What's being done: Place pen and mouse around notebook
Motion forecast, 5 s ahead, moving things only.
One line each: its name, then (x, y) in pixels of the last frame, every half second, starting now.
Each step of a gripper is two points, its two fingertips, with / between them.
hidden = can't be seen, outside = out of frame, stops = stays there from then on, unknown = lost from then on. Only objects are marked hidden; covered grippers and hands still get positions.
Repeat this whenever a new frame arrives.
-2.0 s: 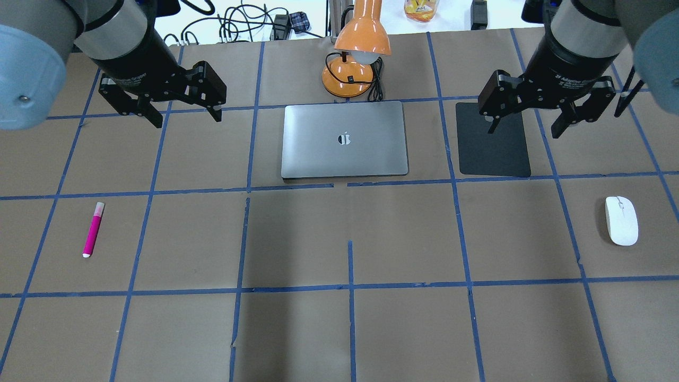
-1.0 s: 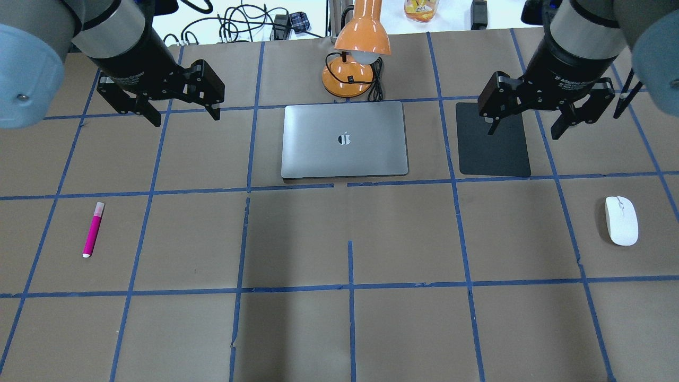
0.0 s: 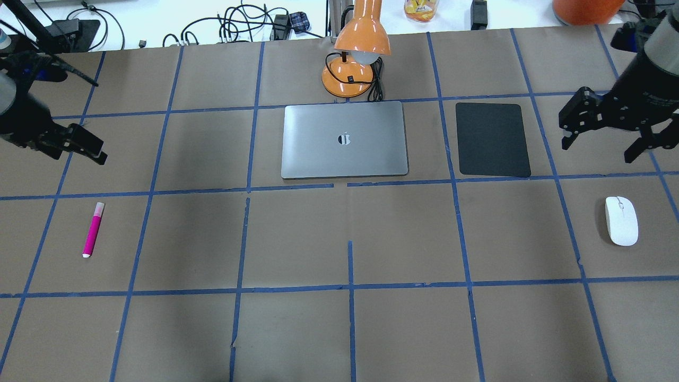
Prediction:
pink marker pen: (93, 229) (93, 229) (93, 229) (93, 229) (90, 230) (97, 229) (130, 226) (204, 222) (283, 226) (341, 231) (349, 232)
robot's left gripper: (62, 155)/(104, 160) (57, 202)/(94, 204) (74, 215)/(108, 215) (79, 223)/(106, 223) (90, 227)/(97, 227) (91, 230)/(98, 230) (117, 225)/(125, 222) (188, 219)/(195, 214) (277, 226)/(282, 220) (336, 233)/(338, 226) (345, 235)/(346, 228)
robot's right gripper: (564, 147)/(622, 159) (586, 172)/(641, 183) (611, 199)/(663, 211) (619, 210)/(670, 222) (620, 210)/(667, 222) (615, 209)/(661, 221) (608, 205)/(652, 215) (598, 207)/(641, 216) (600, 210)/(643, 216) (599, 213)/(642, 219) (599, 217)/(639, 223)

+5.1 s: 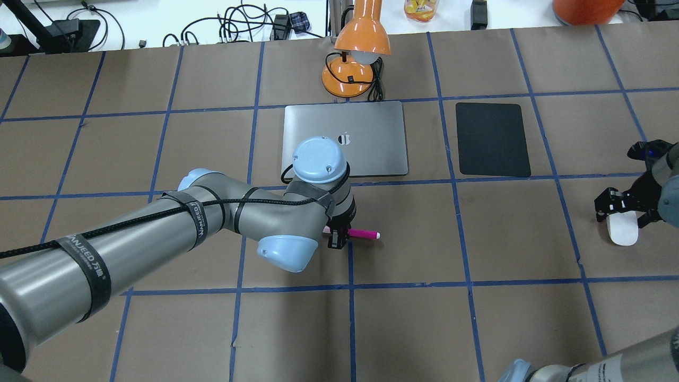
white computer mouse: (622, 221) (624, 221) (627, 218) (626, 203) (606, 179) (562, 157) (519, 134) (496, 124) (493, 127) stops
robot's left gripper: (345, 235)/(346, 229) (344, 239)/(350, 215) (326, 211)/(350, 178) (267, 184)/(311, 164) (217, 158)/(268, 153) (193, 154)/(245, 149) (187, 154)/(240, 148) stops
robot's right gripper: (600, 218)/(639, 224) (606, 222)/(639, 227) (611, 220)/(640, 224) (614, 209)/(643, 213) (588, 175)/(617, 176) (535, 143)/(561, 143) (492, 124)/(516, 125) (480, 126)/(504, 128) (478, 127)/(506, 129) (474, 116)/(512, 118) (490, 115)/(537, 116)

